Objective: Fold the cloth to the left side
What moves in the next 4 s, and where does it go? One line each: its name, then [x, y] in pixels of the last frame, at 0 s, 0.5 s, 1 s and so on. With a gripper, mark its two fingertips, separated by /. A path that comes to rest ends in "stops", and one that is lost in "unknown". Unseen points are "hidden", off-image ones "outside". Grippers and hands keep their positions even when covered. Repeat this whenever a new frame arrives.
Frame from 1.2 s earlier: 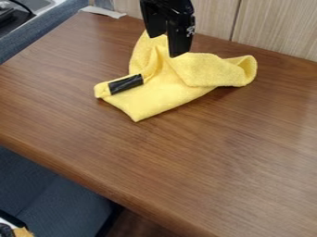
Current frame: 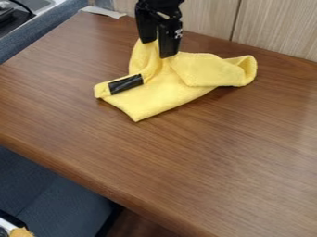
yellow cloth: [174, 77] [175, 77] [177, 78] [178, 79] [179, 85] [177, 95] [178, 100] [177, 98] [176, 96]
black gripper: [149, 41]/[167, 56] [156, 44]/[170, 56] [163, 48]/[172, 56] [170, 51]/[174, 56] [180, 89]/[183, 94] [184, 144]/[187, 150] [183, 159]/[189, 171] [180, 144]/[192, 172] [178, 136]/[195, 173]

